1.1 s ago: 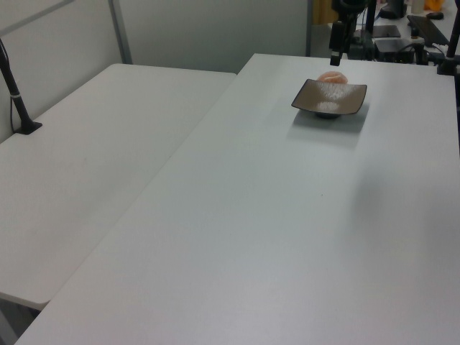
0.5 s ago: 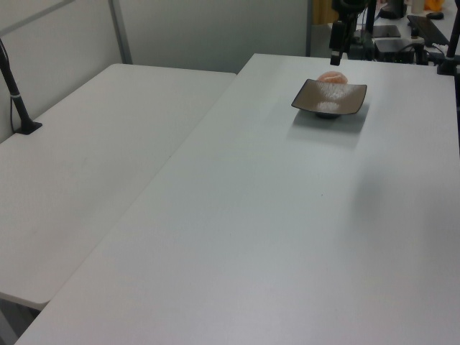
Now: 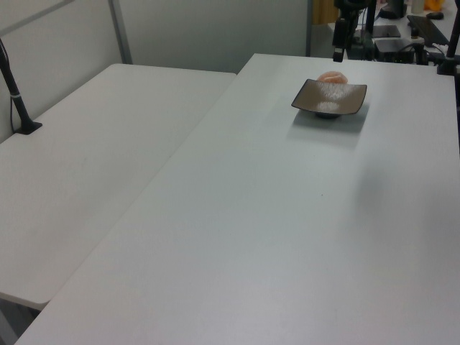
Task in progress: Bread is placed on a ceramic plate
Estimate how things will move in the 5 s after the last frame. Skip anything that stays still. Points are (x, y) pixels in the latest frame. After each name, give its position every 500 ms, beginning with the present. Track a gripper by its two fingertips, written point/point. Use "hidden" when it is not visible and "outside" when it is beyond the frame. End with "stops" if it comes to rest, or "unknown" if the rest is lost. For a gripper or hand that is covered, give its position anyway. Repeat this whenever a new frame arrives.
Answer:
bread roll: (332, 80) (332, 80) (332, 80) (332, 80) (332, 80) (332, 80) (332, 80) (332, 80) (330, 75) (325, 55) (333, 62)
black robot gripper: (337, 60)/(339, 45) (351, 46)/(351, 32) (353, 48)/(353, 35) (352, 59)/(351, 46) (347, 71)/(347, 58) (342, 83)/(342, 70) (341, 86)/(341, 73) (341, 86)/(341, 76) (337, 80)/(338, 73) (332, 61)/(334, 53) (340, 68)/(342, 60)

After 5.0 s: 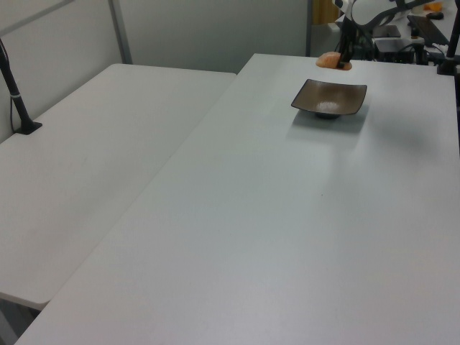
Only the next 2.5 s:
bread roll: (333, 62) (321, 89) (324, 99) stops
black robot gripper: (340, 68)/(342, 60) (329, 94)/(331, 86) (328, 100)/(327, 85) (326, 82)/(327, 67) (336, 40)/(338, 25) (344, 41)/(345, 26)

